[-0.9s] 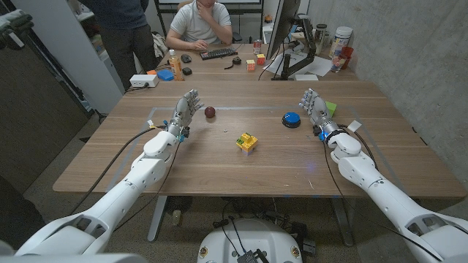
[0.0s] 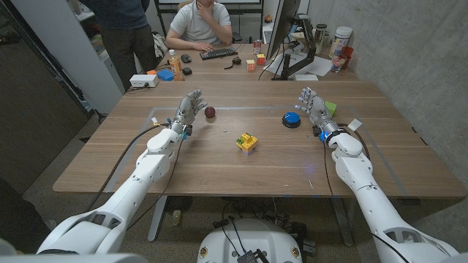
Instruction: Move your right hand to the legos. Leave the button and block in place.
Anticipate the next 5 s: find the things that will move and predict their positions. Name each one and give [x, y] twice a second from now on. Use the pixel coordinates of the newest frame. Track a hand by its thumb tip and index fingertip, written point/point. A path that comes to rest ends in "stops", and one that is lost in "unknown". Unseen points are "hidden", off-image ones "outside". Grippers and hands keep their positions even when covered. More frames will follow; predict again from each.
right robot hand: [296, 107]/[305, 88] [288, 106]/[294, 87] [280, 106]/[282, 86] [271, 106]/[271, 86] [256, 110]/[258, 90] [241, 114]/[244, 94] [233, 122]/[236, 103] [230, 133]/[231, 116] [227, 145]/[226, 128] stops

